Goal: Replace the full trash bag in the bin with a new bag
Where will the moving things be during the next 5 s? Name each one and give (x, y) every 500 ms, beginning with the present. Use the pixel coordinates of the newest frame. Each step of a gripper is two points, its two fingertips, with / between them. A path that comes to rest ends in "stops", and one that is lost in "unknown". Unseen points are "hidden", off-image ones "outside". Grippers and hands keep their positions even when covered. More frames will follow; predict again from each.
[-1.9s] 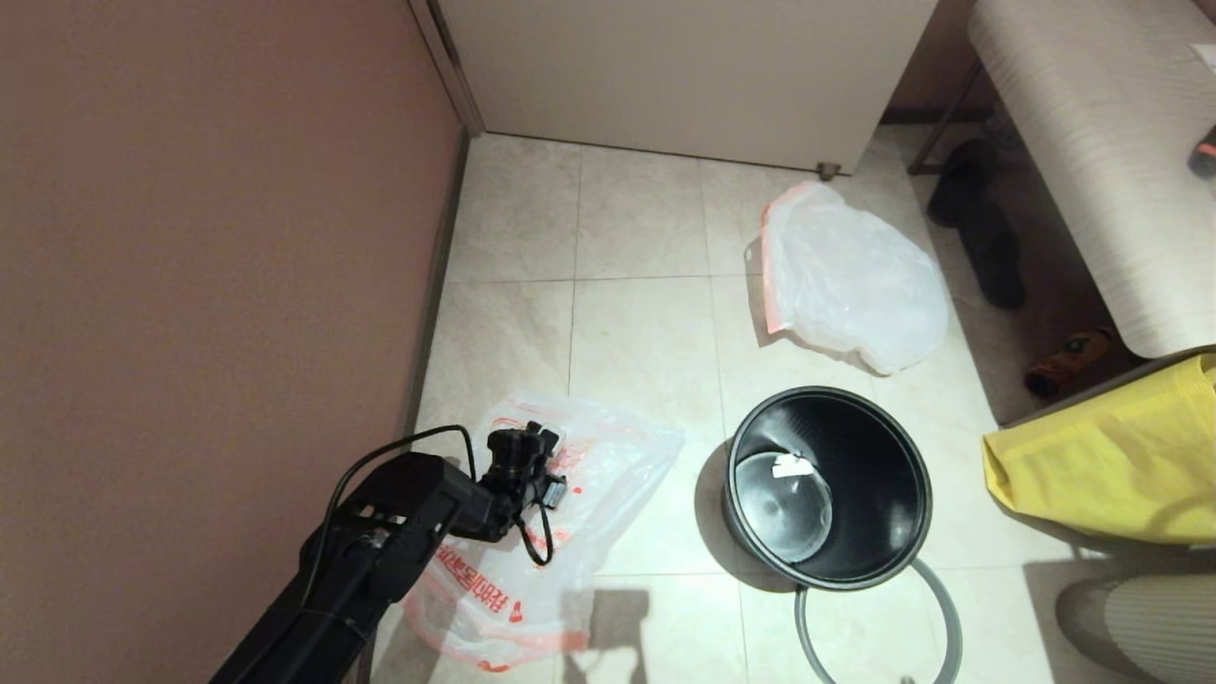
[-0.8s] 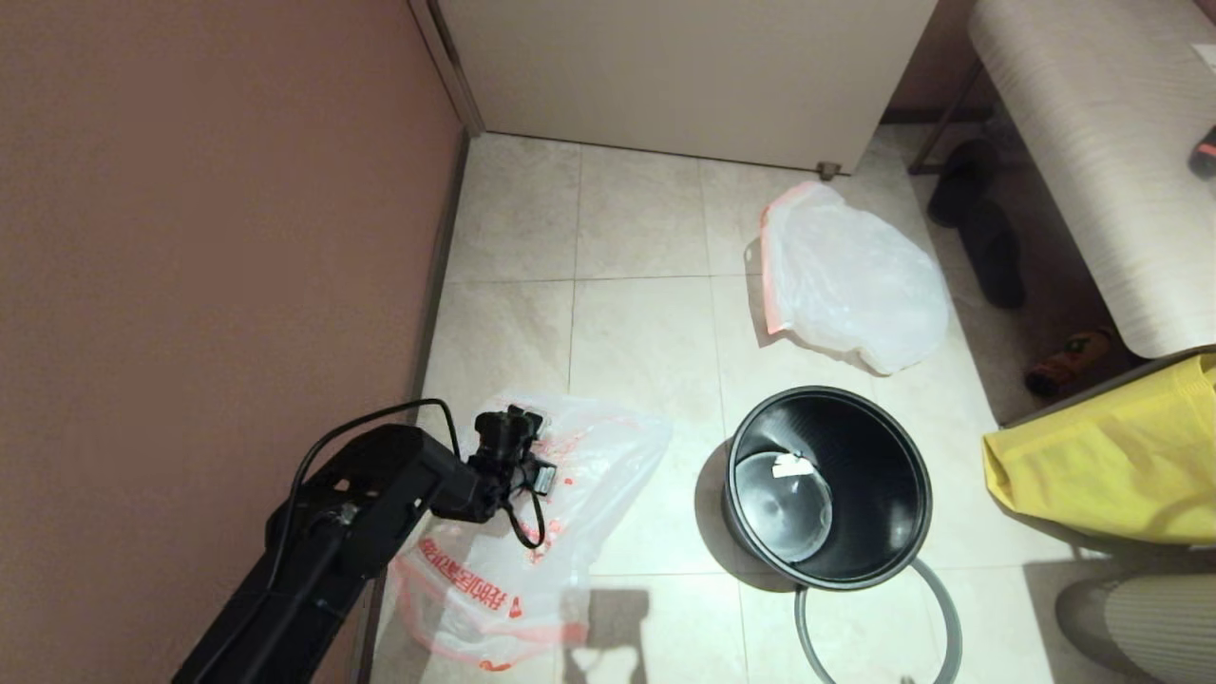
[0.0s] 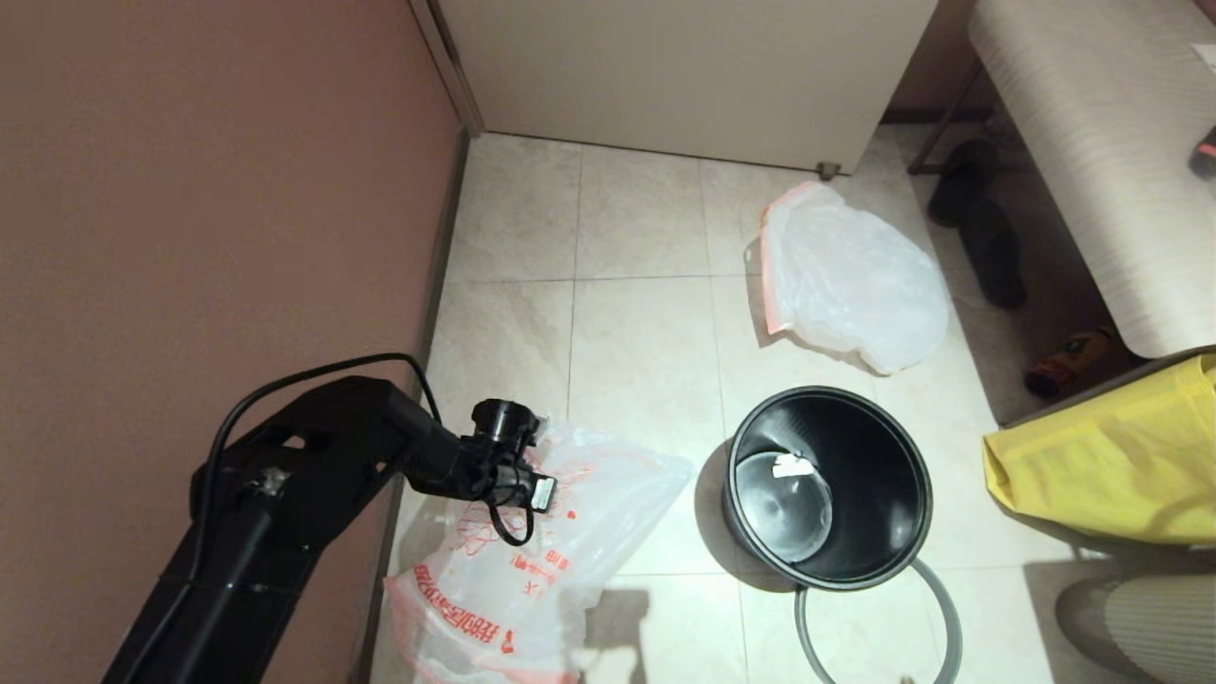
white plastic bag with red print: (528, 547) (532, 547) (536, 547) (536, 547) (536, 547) (536, 544) (537, 534) (537, 525) stops
robot's left gripper: (539, 493)/(540, 493) (529, 487)/(555, 494) (526, 473)/(569, 488) (524, 488)/(572, 507) (532, 491)/(570, 509) (550, 503)/(551, 503) (542, 498)/(543, 498) (516, 482)/(517, 483) (496, 474)/(497, 474) (522, 464)/(523, 464) (584, 510)/(588, 512)

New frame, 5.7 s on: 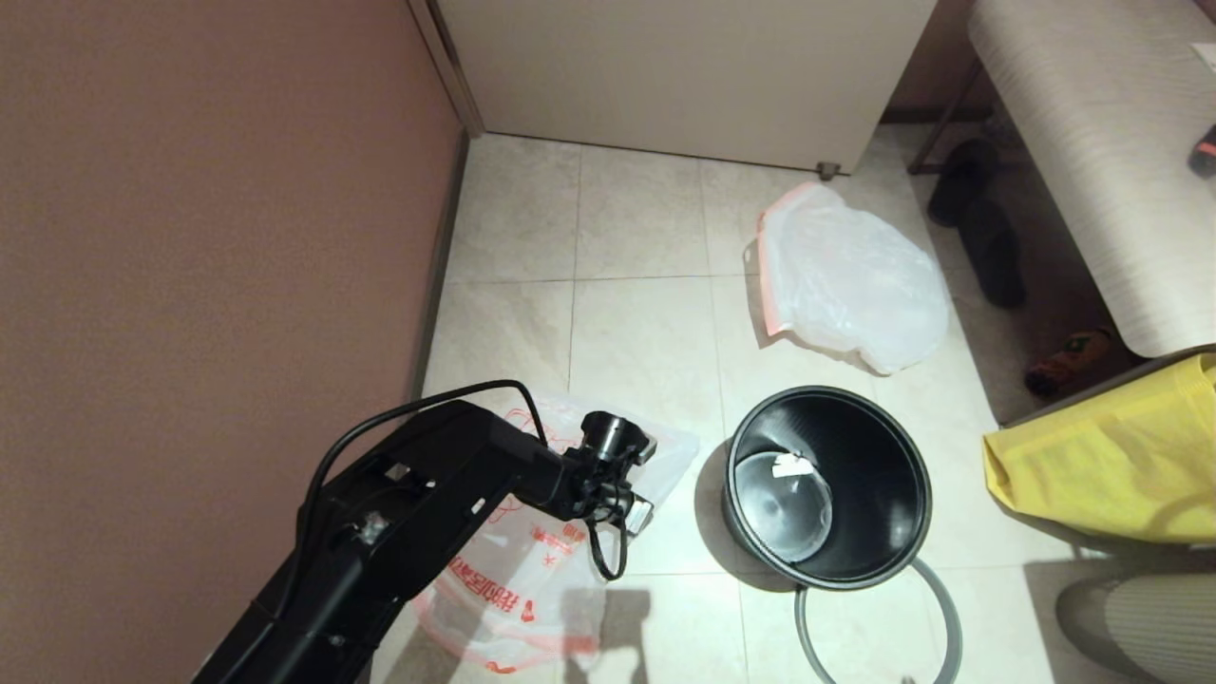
white plastic bag with red print: (541, 523) (541, 523) (538, 515) (530, 496) (522, 477) (581, 455) (685, 432) (716, 521) (775, 549) (798, 528) (793, 505)
robot's left gripper: (608, 492)/(647, 517) (614, 496)/(654, 531) (613, 500)/(632, 517) (604, 480)/(605, 481) (548, 443)/(549, 444) (553, 417)/(554, 418) (667, 407)/(670, 408) (652, 494)/(655, 496) (741, 480)/(743, 482) (785, 490)/(787, 491) (821, 463)/(823, 463)

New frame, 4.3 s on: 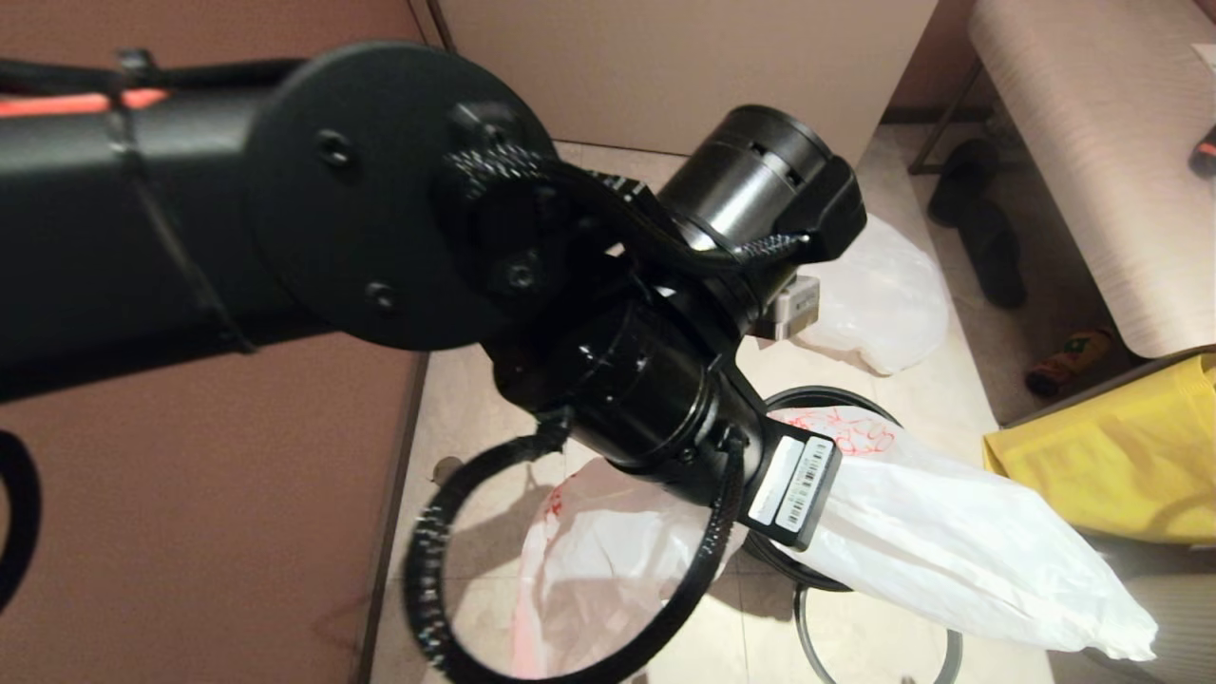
white plastic bag with red print: (817, 543) (781, 512) (808, 498) (792, 510) (760, 519) (689, 492) (714, 510) (758, 520) (786, 505) (795, 492) (799, 488)
black round trash bin: (827, 488) (827, 488) (827, 488) (826, 489) (815, 505) (745, 490) (771, 489) (808, 483) (822, 469) stops
robot's left gripper: (769, 496)/(771, 497) (807, 458)/(808, 459) (829, 480)/(830, 481) (837, 538)/(838, 539) (768, 514)/(768, 515) (717, 496)/(718, 497) (734, 509)/(734, 511) (765, 497)/(766, 498) (796, 476)/(821, 509) (805, 475)/(852, 531) (833, 473)/(907, 528)

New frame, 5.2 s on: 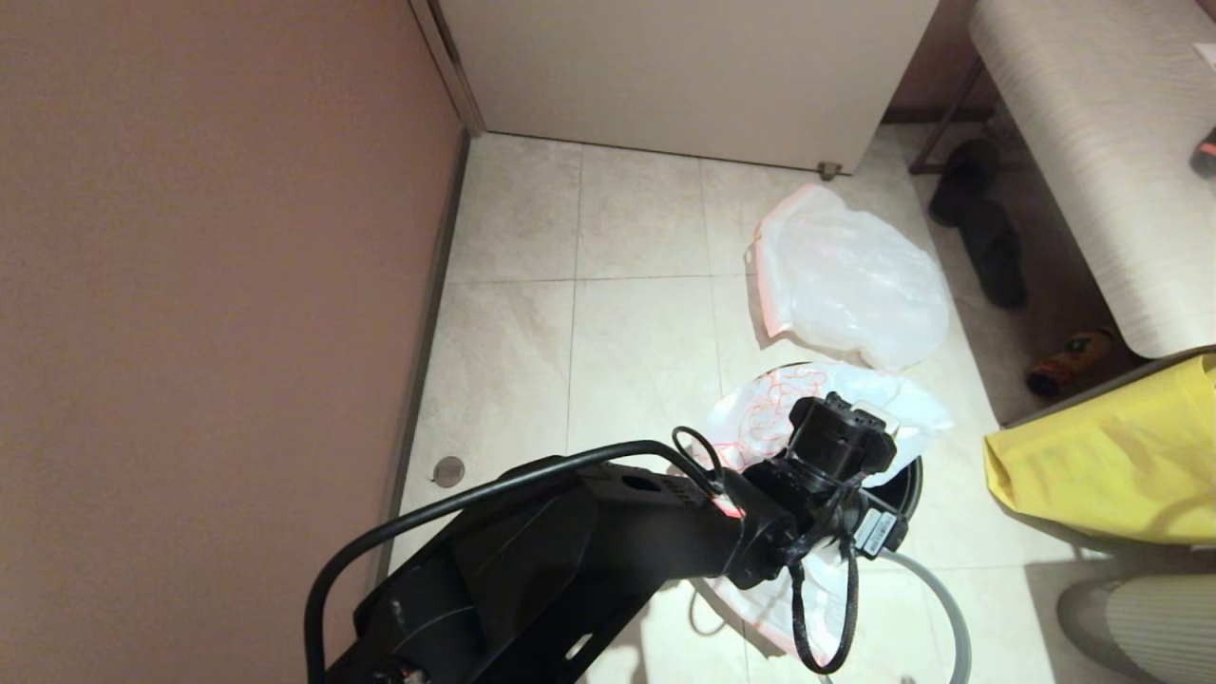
white plastic bag with red print: (800, 486) (801, 486) (800, 488) (795, 494) (800, 494) (750, 544) (769, 519) (791, 490) stops
black round trash bin: (825, 462) (825, 462) (825, 462) (825, 462) (817, 464) (776, 492) (800, 480) (827, 466) stops
robot's left gripper: (826, 471)/(905, 525) (813, 479)/(844, 496) (805, 477)/(806, 477) (829, 409)/(831, 410) (795, 481)/(796, 482) (757, 527)/(758, 528) (774, 473)/(775, 474) (789, 458)/(790, 459) (757, 469)/(758, 469) (700, 465)/(741, 480) (694, 450)/(756, 467)

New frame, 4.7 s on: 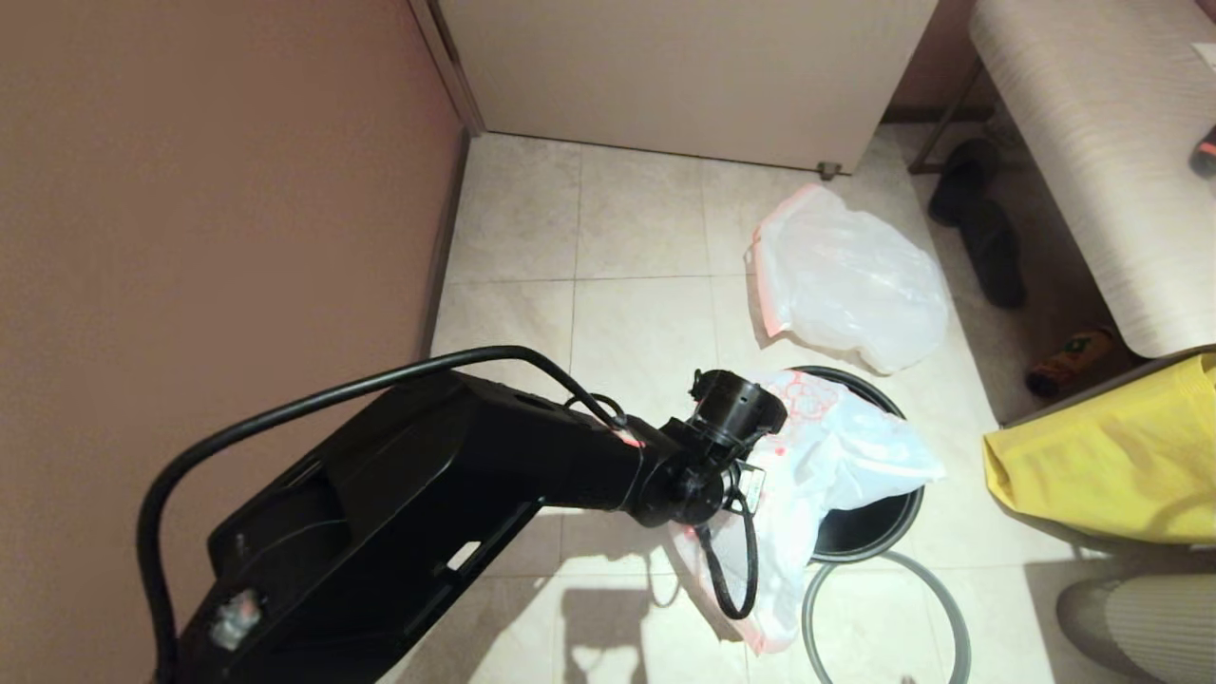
white plastic bag with red print: (792, 490) (792, 490) (737, 512) (677, 536) (591, 530) (547, 530) (539, 535) (538, 539) (538, 543) (547, 527) (545, 505)
black round trash bin: (827, 466) (827, 466) (776, 495) (723, 527) (634, 520) (588, 514) (580, 515) (580, 515) (580, 515) (592, 494) (591, 481)
robot's left gripper: (692, 462)/(745, 481) (701, 456)/(753, 470) (709, 463)/(718, 466) (636, 500)/(645, 501) (523, 507)/(535, 506) (453, 504)/(506, 495) (416, 519)/(489, 513) (506, 503)/(510, 503) (572, 487)/(573, 487) (606, 479)/(607, 479) (596, 481)/(597, 482)

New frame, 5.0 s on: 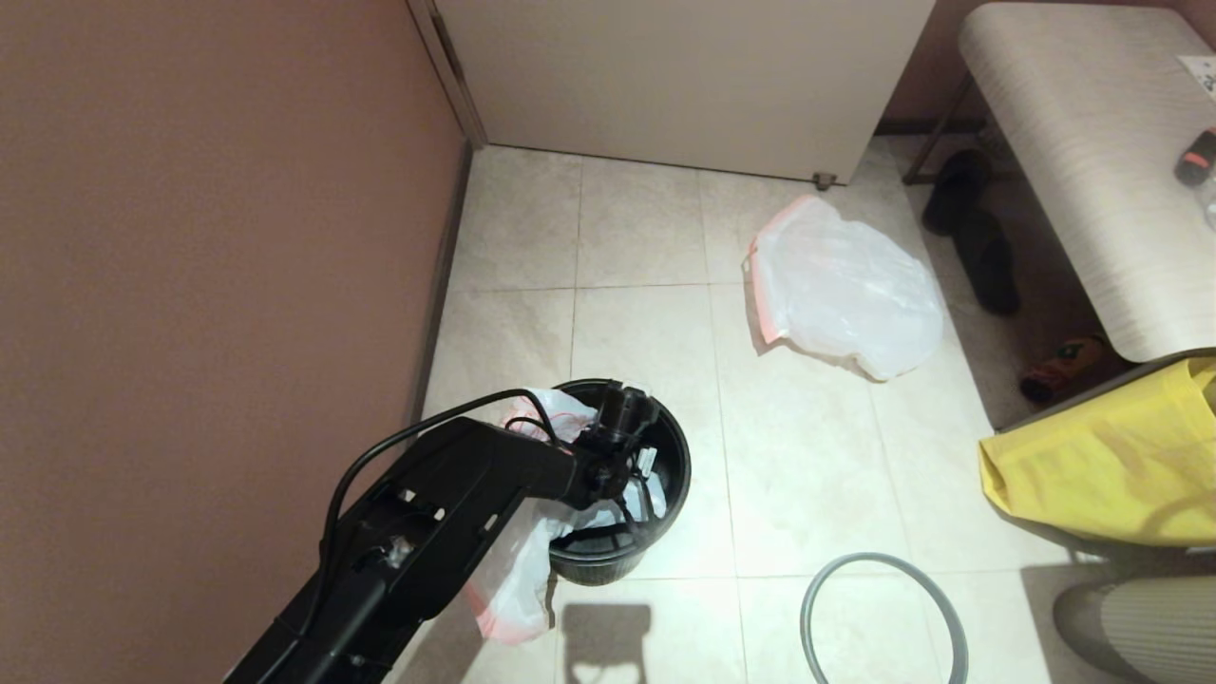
white plastic bag with red print: (545, 505) (495, 595) (499, 586) (507, 571) stops
black round trash bin: (591, 481) (543, 550) (544, 547) (549, 538) stops
robot's left gripper: (596, 481)/(597, 482) (568, 540)/(569, 540) (563, 518)/(564, 518) (549, 501)/(550, 502) (535, 496)/(536, 497) (495, 541)/(496, 541) (492, 518)/(493, 518) (516, 424)/(518, 424) (500, 401)/(501, 401) (480, 403)/(481, 403) (443, 400)/(445, 400)
robot's right gripper: outside outside outside outside outside outside outside outside outside (1082, 463)/(1084, 463) (780, 423)/(781, 423)

